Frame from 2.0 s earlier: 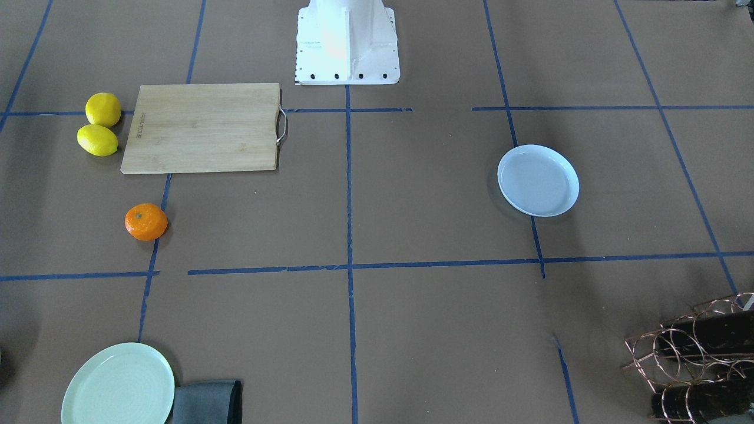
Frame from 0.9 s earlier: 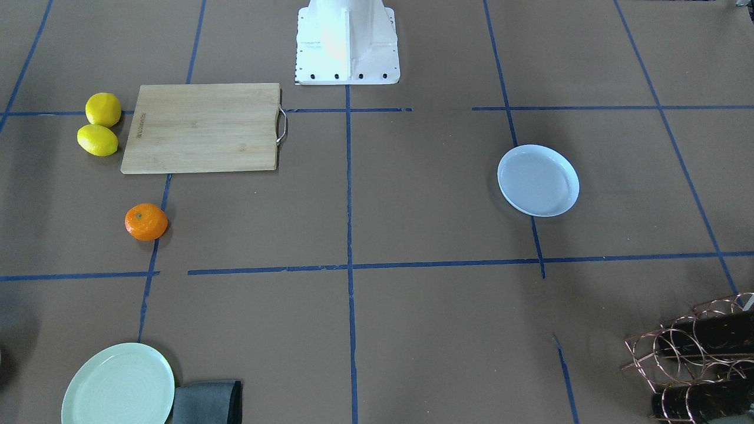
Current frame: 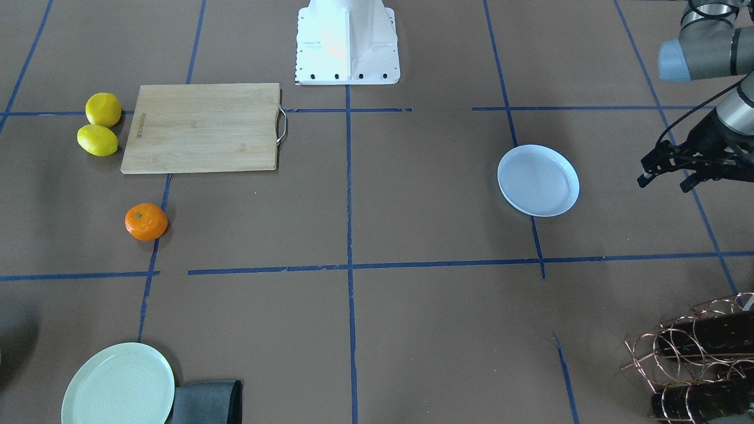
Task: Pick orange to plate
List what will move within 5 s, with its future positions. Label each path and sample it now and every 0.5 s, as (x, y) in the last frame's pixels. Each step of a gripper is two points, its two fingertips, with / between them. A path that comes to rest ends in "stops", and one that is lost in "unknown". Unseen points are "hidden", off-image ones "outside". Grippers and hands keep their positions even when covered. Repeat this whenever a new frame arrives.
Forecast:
light blue plate: (538, 180) (538, 180) (538, 180) (538, 180) (538, 180) (536, 178) (533, 175) (518, 176) (494, 180) (427, 191) (360, 203)
robot's left gripper: (682, 190)/(641, 185) (628, 187)/(592, 187) (601, 186)/(567, 187) (590, 184)/(558, 184) (586, 183)/(556, 184) (576, 186)/(564, 186) (571, 177)/(570, 177) (560, 170)/(559, 169) (490, 194)/(489, 194) (409, 199)/(408, 199) (389, 195)/(388, 195)
robot's right gripper: outside (13, 203)/outside (31, 202)/outside (33, 202)/outside (34, 202)/outside (34, 201)/outside (35, 199)/outside (39, 199)/outside (69, 201)/(20, 208) (99, 199)/(49, 206) (102, 200)/(53, 206)

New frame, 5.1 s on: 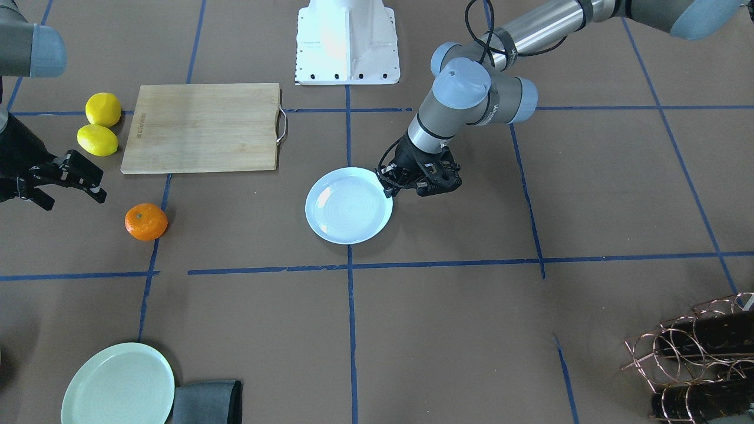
orange: (146, 221) (146, 221) (146, 221) (146, 221) (146, 221) (147, 221) (156, 217) (165, 213) (206, 212) (259, 211) (311, 211)
robot's left gripper: (389, 195)/(386, 195) (403, 196)/(382, 199) (433, 193)/(397, 199) (446, 191)/(409, 196) (447, 191)/(410, 196) (447, 191)/(410, 196) (447, 190)/(410, 195) (462, 190)/(423, 191) (514, 192)/(470, 184) (573, 187)/(527, 174) (635, 188)/(586, 180)
robot's right gripper: (102, 200)/(53, 206) (104, 200)/(55, 206) (137, 204)/(89, 208) (157, 213)/(111, 217) (168, 222)/(123, 226) (168, 225)/(123, 228) (168, 225)/(124, 228) (177, 217)/(141, 221) (229, 210)/(194, 215) (294, 212)/(260, 216) (339, 212)/(305, 216)

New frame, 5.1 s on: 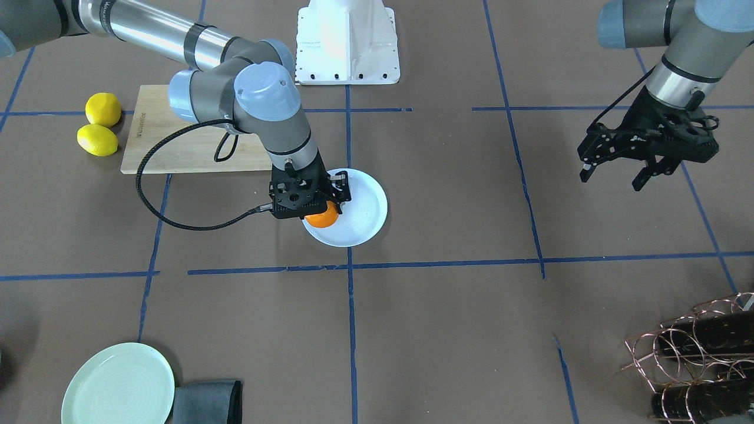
orange: (320, 211) (330, 208) (340, 206) stops
robot's left gripper: (645, 188)/(596, 180) (671, 191)/(621, 185) (689, 196)/(639, 192) (719, 197)/(666, 193) outside/(725, 179) outside outside stops
robot's right gripper: (343, 211)/(310, 215) (355, 207)/(323, 211) (363, 201)/(321, 206) (314, 195)/(266, 199) (185, 190)/(130, 200) (41, 184)/outside outside outside outside outside outside

